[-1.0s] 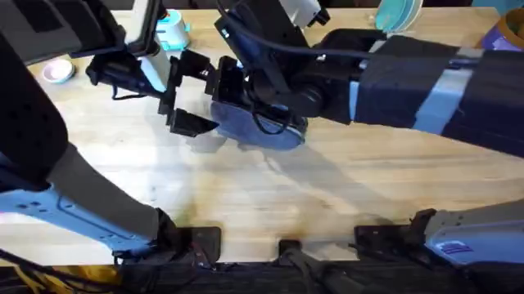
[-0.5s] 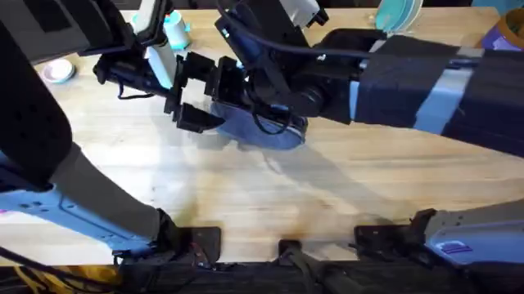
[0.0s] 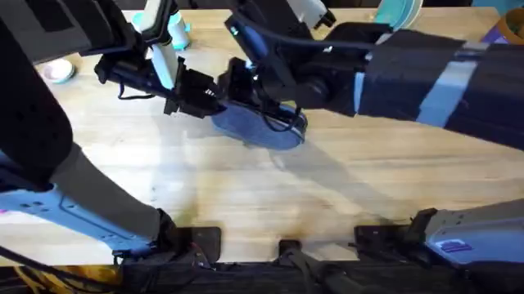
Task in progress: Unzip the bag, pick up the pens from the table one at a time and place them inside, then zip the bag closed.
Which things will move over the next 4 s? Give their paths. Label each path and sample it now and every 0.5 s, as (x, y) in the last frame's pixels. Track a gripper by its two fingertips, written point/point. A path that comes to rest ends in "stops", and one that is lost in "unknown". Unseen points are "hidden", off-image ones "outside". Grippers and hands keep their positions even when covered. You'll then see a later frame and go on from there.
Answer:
robot's left gripper: (227, 104)/(227, 104) (228, 103)/(228, 103) (228, 104)/(228, 104) (227, 105)/(227, 105) (227, 105)/(227, 105) (227, 105)/(227, 105) (228, 89)/(226, 122) (208, 65)/(208, 100) (160, 36)/(176, 70)
robot's right gripper: (230, 95)/(230, 95) (282, 88)/(282, 88) (329, 87)/(329, 87) (346, 121)/(346, 121) (346, 102)/(348, 102) (341, 59)/(379, 75) (341, 61)/(380, 75) (342, 80)/(384, 82) (353, 75)/(399, 70)

